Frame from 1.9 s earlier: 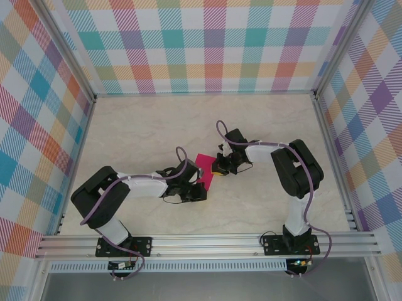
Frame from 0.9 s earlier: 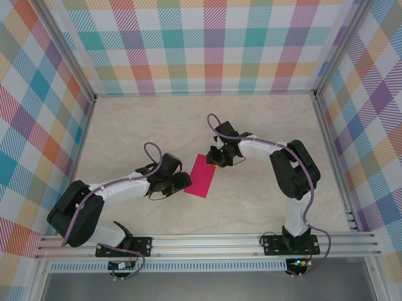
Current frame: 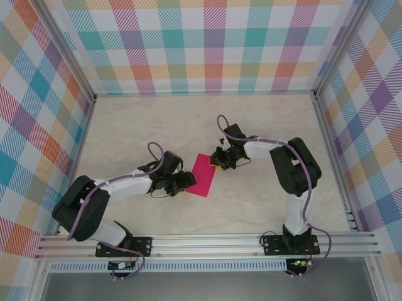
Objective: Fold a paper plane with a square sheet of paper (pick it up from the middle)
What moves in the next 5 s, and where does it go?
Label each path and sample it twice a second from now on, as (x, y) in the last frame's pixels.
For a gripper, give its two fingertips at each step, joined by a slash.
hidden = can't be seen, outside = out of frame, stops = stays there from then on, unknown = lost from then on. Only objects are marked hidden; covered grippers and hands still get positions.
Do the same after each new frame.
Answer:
robot's left gripper: (184, 189)/(194, 184) (177, 188)/(188, 182) (157, 191)/(170, 179) (155, 192)/(169, 179) (156, 192)/(170, 179) (157, 193)/(171, 180) (161, 192)/(175, 179) (177, 186)/(187, 178) (184, 188)/(193, 182) (187, 188)/(196, 182) (184, 190)/(194, 184)
robot's right gripper: (211, 165)/(214, 166) (202, 167)/(213, 167) (194, 180)/(213, 177) (191, 182)/(211, 177) (194, 182)/(211, 178) (197, 181)/(211, 177) (200, 180)/(212, 178) (203, 179)/(212, 178) stops

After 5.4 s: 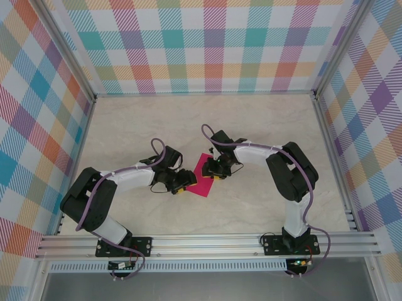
robot's left gripper: (186, 189)/(195, 184) (189, 188)/(196, 185) (195, 186)/(199, 184) (200, 182)/(205, 180) (203, 179)/(208, 177) (202, 180)/(207, 178) (201, 181)/(207, 177) (201, 180)/(206, 178) (202, 180)/(206, 177) (205, 179)/(208, 176) (205, 179)/(209, 177)

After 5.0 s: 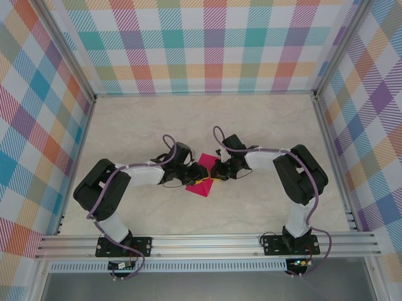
robot's left gripper: (205, 179)/(209, 177) (205, 181)/(208, 179) (204, 181)/(208, 179) (203, 182)/(206, 180) (202, 182)/(205, 180) (202, 182)/(205, 181) (202, 182)/(204, 181) (204, 175)/(206, 174) (199, 177)/(201, 175) (199, 172)/(202, 171) (198, 172)/(201, 170)

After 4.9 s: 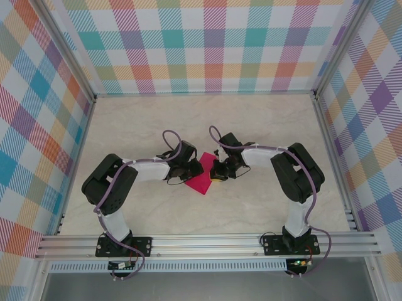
robot's right gripper: (211, 180)/(212, 180) (211, 180)/(211, 180) (211, 180)/(211, 180) (211, 180)/(211, 180) (211, 179)/(211, 179) (207, 183)/(207, 183) (203, 189)/(203, 189) (204, 190)/(204, 191) stops

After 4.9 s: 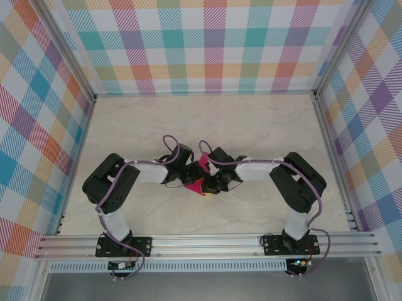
robot's left gripper: (204, 177)/(205, 176) (204, 177)/(205, 176) (204, 177)/(205, 176) (204, 177)/(204, 176) (202, 180)/(203, 180) (202, 180)/(203, 180) (202, 180)/(202, 180) (201, 182)/(202, 182) (203, 185)/(205, 184) (206, 188)/(207, 187) (209, 192)/(211, 191)
robot's right gripper: (203, 193)/(203, 193) (208, 196)/(208, 196) (210, 178)/(210, 178) (210, 179)/(210, 179) (210, 179)/(210, 179) (201, 167)/(202, 167) (201, 173)/(202, 173) stops

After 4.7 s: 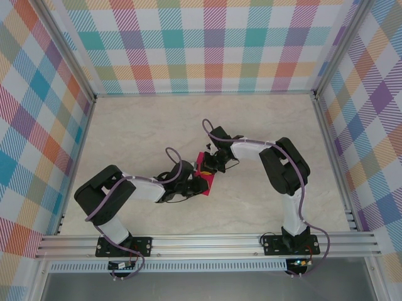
red folded paper: (203, 174) (203, 173) (203, 173) (203, 173) (203, 173) (202, 174) (198, 176) (195, 178) (194, 177) stops
robot's left gripper: (207, 188)/(209, 188) (210, 193)/(211, 193) (202, 185)/(204, 184) (180, 175)/(182, 174) (170, 175)/(173, 173) (165, 177)/(170, 173) (165, 177)/(169, 173) (171, 178)/(175, 175) (175, 185)/(179, 182) (174, 180)/(178, 177) (188, 174)/(189, 173)
robot's right gripper: (202, 173)/(202, 173) (202, 173)/(202, 173) (203, 171)/(203, 171) (206, 166)/(207, 166) (197, 168)/(199, 167) (201, 176)/(203, 175) (192, 181)/(194, 180) (199, 170)/(202, 170) (202, 164)/(207, 164) (189, 159)/(193, 159) (197, 159)/(200, 159)

